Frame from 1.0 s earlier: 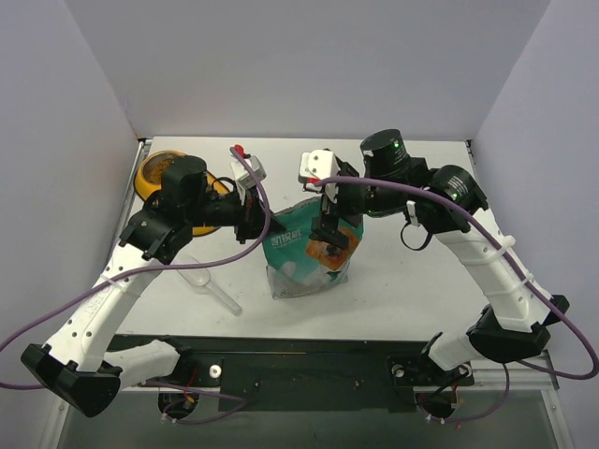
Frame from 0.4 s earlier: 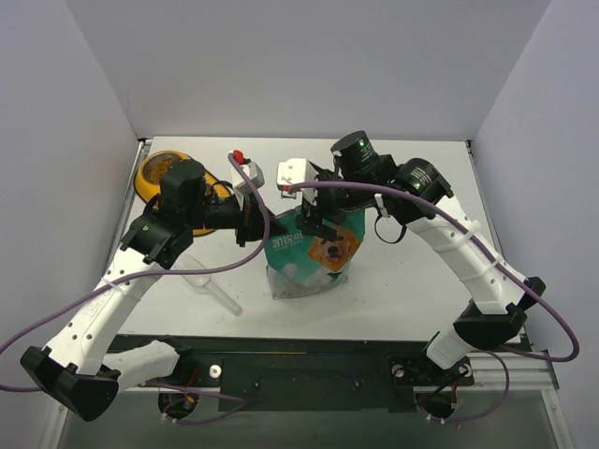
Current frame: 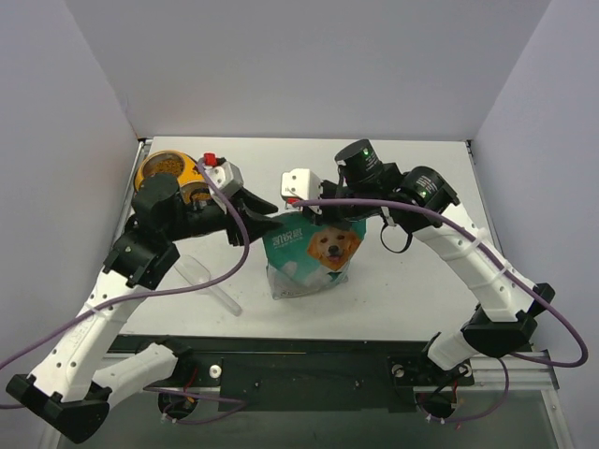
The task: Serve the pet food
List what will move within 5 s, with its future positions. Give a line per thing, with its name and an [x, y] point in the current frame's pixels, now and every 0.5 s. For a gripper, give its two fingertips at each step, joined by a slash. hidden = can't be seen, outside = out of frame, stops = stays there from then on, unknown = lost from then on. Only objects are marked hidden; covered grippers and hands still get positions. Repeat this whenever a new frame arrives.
robot's left gripper: [277, 208]/[282, 221] [286, 213]/[290, 224] [288, 220]/[288, 220] [285, 215]/[285, 215] [282, 208]/[282, 208] [282, 209]/[282, 209] [281, 217]/[281, 217] [281, 219]/[281, 219] [280, 217]/[280, 217] [279, 218]/[280, 220] [270, 207]/[279, 226]
robot's right gripper: [312, 219]/[312, 216] [322, 217]/[322, 215] [316, 219]/[316, 206] [300, 220]/[300, 216] [320, 209]/[320, 206] [343, 203]/[343, 200] [351, 212]/[353, 200] [296, 227]/[297, 204] [306, 217]/[306, 213] [325, 230]/[338, 187] [325, 212]/[355, 174]

